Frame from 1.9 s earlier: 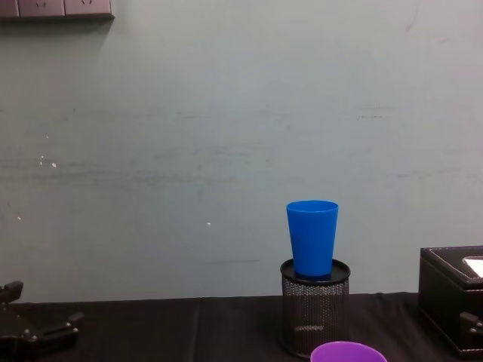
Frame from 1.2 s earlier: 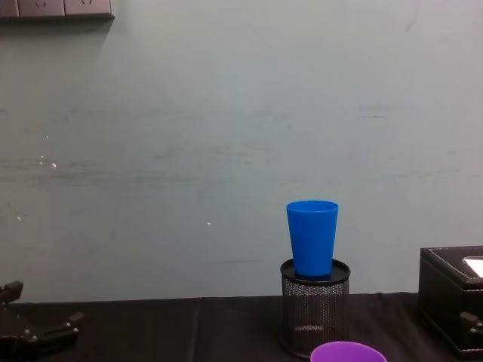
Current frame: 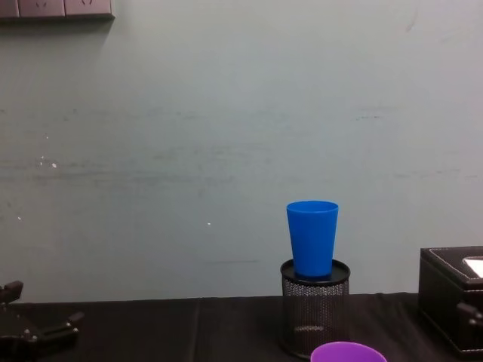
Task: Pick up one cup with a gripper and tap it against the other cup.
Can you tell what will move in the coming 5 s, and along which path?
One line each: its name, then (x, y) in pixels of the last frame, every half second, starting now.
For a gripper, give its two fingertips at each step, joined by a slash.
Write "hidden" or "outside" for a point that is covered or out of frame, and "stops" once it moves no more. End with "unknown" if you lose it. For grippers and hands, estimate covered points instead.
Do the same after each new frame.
purple plastic cup: (345, 360) (345, 360) (345, 360) (345, 360) (344, 360) (341, 360) (346, 328) (352, 295) (360, 264) stops
robot's right gripper: (462, 310)/outside outside/(476, 353) outside outside/(375, 359) outside/(359, 357) outside/(355, 360) outside/(357, 338) (324, 279)/(356, 261) (332, 245)/(365, 227) stops

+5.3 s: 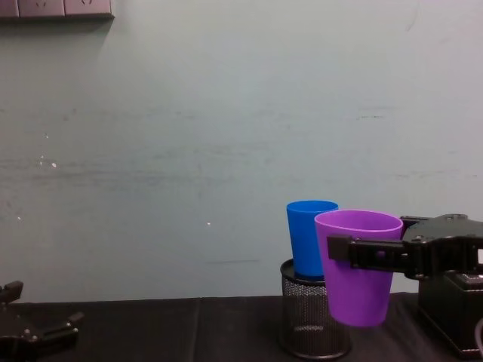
purple plastic cup: (358, 266) (358, 266) (358, 266) (358, 266) (347, 263) (335, 259) (325, 255) (326, 247) (326, 243) (326, 239) (325, 234)
robot's right gripper: (331, 247)/(364, 229) (330, 247)/(363, 229) (330, 247)/(363, 229) (330, 247)/(363, 229) (324, 252)/(357, 236) (307, 248)/(339, 235) (302, 237)/(335, 227) (305, 229)/(337, 221) (304, 226)/(336, 218) (304, 221)/(336, 214) (303, 216)/(335, 209)

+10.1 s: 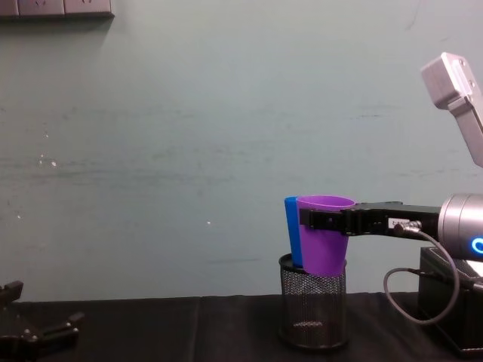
purple plastic cup: (325, 235) (325, 235) (337, 244) (352, 305) (366, 360) (363, 360) (358, 360) (354, 360) stops
robot's right gripper: (303, 216)/(335, 210) (303, 216)/(336, 209) (313, 222)/(346, 213) (336, 289)/(370, 272) (340, 353)/(376, 331) outside/(372, 345) outside/(369, 350) outside/(365, 355) outside/(368, 354) outside/(373, 351) (329, 360)/(380, 330)

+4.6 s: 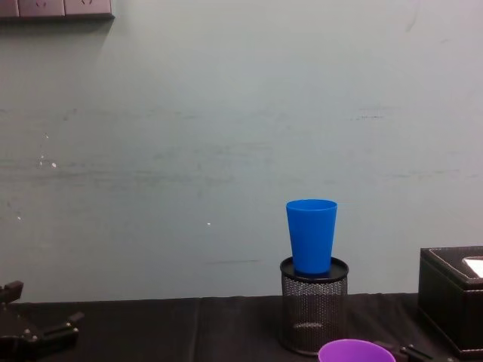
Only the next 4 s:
robot's right gripper: outside/(373, 351) (331, 353)/(383, 322) (394, 291)/(455, 272) (481, 317)/outside (470, 327)/outside stops

